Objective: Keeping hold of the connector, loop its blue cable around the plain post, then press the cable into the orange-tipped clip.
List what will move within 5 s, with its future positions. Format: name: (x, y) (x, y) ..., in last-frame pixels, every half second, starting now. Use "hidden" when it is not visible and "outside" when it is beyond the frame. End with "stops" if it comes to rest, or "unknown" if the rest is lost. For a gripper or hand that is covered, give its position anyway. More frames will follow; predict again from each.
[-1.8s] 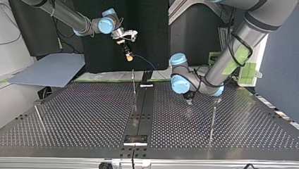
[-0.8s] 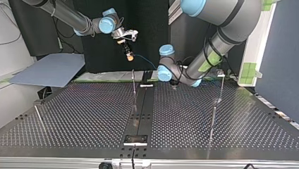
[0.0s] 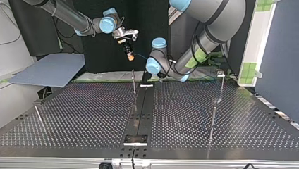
robot's left gripper: (163, 79) (156, 72) (152, 72) (150, 73) (148, 72) (146, 71) (151, 73) (152, 75) (152, 68) stops
robot's right gripper: (132, 57) (132, 57) (130, 58) (127, 59) (126, 60) (126, 60) (126, 60) (126, 60) (121, 62) (117, 63) (114, 66)

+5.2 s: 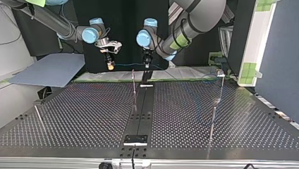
robot's left gripper: (148, 67) (143, 69) (142, 69) (142, 71) (142, 71) (142, 75) (145, 72) (144, 73) (143, 73) (144, 70) (144, 71)
robot's right gripper: (112, 66) (107, 69) (105, 70) (104, 70) (104, 70) (104, 70) (104, 68) (103, 69) stops

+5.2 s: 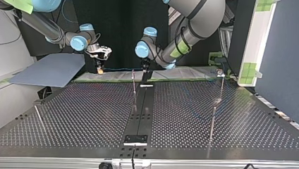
robot's left gripper: (144, 72) (145, 74) (144, 77) (143, 82) (145, 86) (145, 87) (146, 85) (148, 81) (150, 71) (144, 62) (138, 62)
robot's right gripper: (101, 70) (100, 71) (99, 73) (99, 79) stops

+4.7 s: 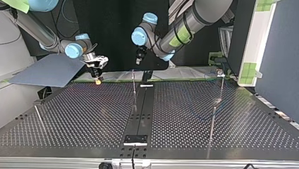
robot's right gripper: (100, 81) (100, 81) (101, 81) (101, 81) (101, 77) (105, 72) (110, 67) (112, 63) (110, 65) (112, 63) (114, 62)

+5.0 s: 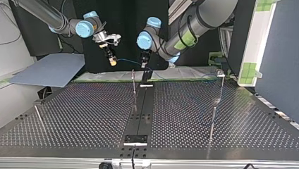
robot's left gripper: (143, 65) (146, 66) (147, 69) (150, 68) (144, 62) (140, 65) (146, 78) (142, 83) (153, 74) (150, 73) (151, 69)

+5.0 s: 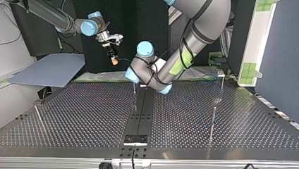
robot's left gripper: (151, 69) (148, 66) (146, 71) (145, 70) (146, 68) (147, 69) (149, 66) stops

